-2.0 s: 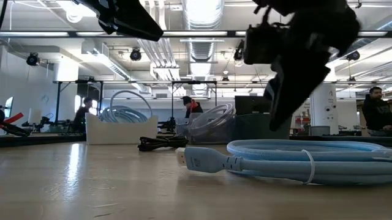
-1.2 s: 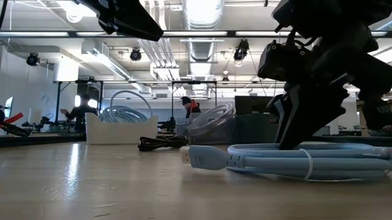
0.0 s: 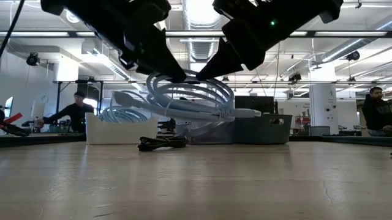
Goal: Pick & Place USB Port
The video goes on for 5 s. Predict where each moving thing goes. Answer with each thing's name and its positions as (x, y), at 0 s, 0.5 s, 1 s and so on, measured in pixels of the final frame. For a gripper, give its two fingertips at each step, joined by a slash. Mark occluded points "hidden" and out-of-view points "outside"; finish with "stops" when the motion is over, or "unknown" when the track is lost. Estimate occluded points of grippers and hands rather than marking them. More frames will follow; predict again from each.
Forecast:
coiled light blue cable: (189, 104) (187, 105) (177, 81) (164, 75) (146, 94) (129, 113) (125, 118) stops
thin bundled black cable: (163, 143) (163, 143) (163, 143) (163, 143) (163, 143) (163, 143) (163, 143) (163, 143) (163, 143) (174, 134) (187, 122)
robot's left gripper: (178, 79)/(183, 77) (180, 88)/(181, 88) (179, 83)/(179, 83) (155, 36)/(156, 36) (122, 71)/(123, 71) (116, 101)/(119, 103) (112, 94)/(117, 99) (119, 98)/(124, 100) (151, 109)/(156, 106) (152, 143)/(158, 142) (164, 138)/(165, 138)
robot's right gripper: (199, 77)/(199, 77) (200, 79)/(200, 79) (219, 84)/(220, 80) (261, 82)/(261, 79) (266, 71)/(267, 70) (267, 68)/(267, 68) (256, 59)/(258, 60) (257, 61)/(259, 63) stops

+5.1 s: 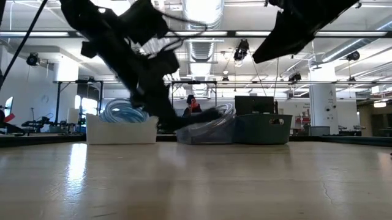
thin bundled black cable: (190, 120) (208, 99) (216, 92) (217, 93) (222, 98) (242, 92) hidden hidden hidden hidden hidden
robot's left gripper: (176, 125)/(177, 125) (199, 95)/(200, 95) (199, 96)/(199, 95) (199, 95)/(199, 95) (199, 95)/(199, 94) (194, 99)/(197, 98) (188, 106)/(191, 107) stops
robot's right gripper: (255, 59)/(256, 61) (235, 63)/(233, 63) (229, 90)/(226, 82) (232, 92)/(230, 89) (234, 93)/(233, 92) (254, 105)/(253, 104) (267, 64)/(269, 63) (266, 112)/(268, 112) (258, 124)/(263, 122) (255, 104)/(261, 104) (294, 94)/(300, 98)

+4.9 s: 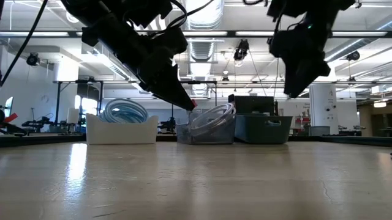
bundled black cable: hidden hidden hidden (379, 151) (337, 132) (296, 112) (263, 97) hidden hidden hidden hidden
robot's left gripper: (188, 107)/(191, 107) (186, 108)/(190, 108) (188, 106)/(192, 106) (190, 104)/(195, 103) (194, 100)/(199, 98) (199, 93)/(205, 91) (199, 94)/(205, 92) (198, 96)/(203, 94) (197, 99)/(202, 96) (199, 86)/(200, 77) (123, 98)/(124, 91)
robot's right gripper: (287, 94)/(292, 97) (371, 116)/(381, 121) outside outside (333, 126)/(333, 126) (283, 81)/(283, 81) (255, 93)/(256, 93) (244, 112)/(245, 112) (249, 113)/(254, 113) (234, 106)/(240, 108) (227, 77)/(232, 80)

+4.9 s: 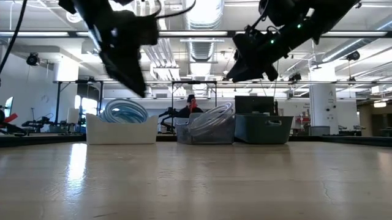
loosely looped black cable: hidden hidden hidden hidden hidden (88, 52) (122, 45) (161, 37) (173, 37) (173, 40) (175, 45)
robot's left gripper: (147, 94)/(148, 88) (36, 83)/(37, 77) outside outside outside (55, 98)/(55, 98) (155, 33)/(155, 33) (183, 19)/(183, 19) (190, 35)/(190, 35) (189, 36)/(189, 35) (188, 39)/(187, 37)
robot's right gripper: (228, 80)/(232, 83) (228, 78)/(232, 81) (230, 82)/(234, 85) (230, 83)/(235, 85) (231, 83)/(234, 85) (226, 75)/(227, 79) (220, 36)/(217, 42) (212, 26)/(208, 35) (192, 21)/(189, 30) (183, 33)/(183, 33) (185, 37)/(185, 37)

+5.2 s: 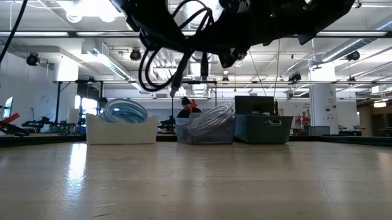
loosely looped black cable: (176, 48) (196, 63) (229, 72) (259, 75) (270, 88) (261, 106) (257, 115) (260, 112) (262, 116) (262, 122) (262, 122)
robot's left gripper: (187, 51)/(186, 46) (181, 67)/(181, 62) (178, 69)/(181, 67) (177, 68)/(181, 67) (177, 68)/(181, 67) (176, 70)/(180, 69) (172, 72)/(176, 72) (172, 72)/(176, 72) (172, 73)/(176, 72) (172, 73)/(176, 72) (171, 57)/(175, 55)
robot's right gripper: (187, 42)/(187, 42) (202, 69)/(202, 69) (230, 67)/(230, 67) (265, 55)/(265, 55) (273, 81)/(273, 81) (260, 100)/(260, 100) (257, 110)/(260, 109) (256, 98)/(261, 96) (261, 96)/(267, 93) (254, 101)/(259, 100) (246, 82)/(251, 82)

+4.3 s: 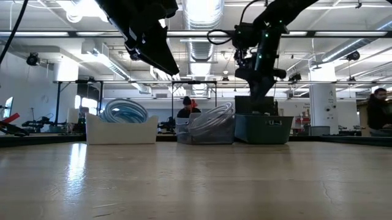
robot's left gripper: (172, 73)/(176, 72) (172, 72)/(176, 71) (154, 34)/(158, 30) (125, 41)/(127, 37) (111, 46)/(113, 43) (102, 46)/(103, 42) (97, 55)/(98, 51) (97, 61)/(97, 57) (98, 65)/(98, 62) stops
robot's right gripper: (255, 101)/(260, 100) (251, 97)/(255, 96) (253, 53)/(254, 55) (286, 35)/(278, 42) (305, 19)/(296, 26) (319, 9)/(309, 18) (326, 12)/(315, 22) (324, 38)/(314, 46) (321, 44)/(311, 50) stops

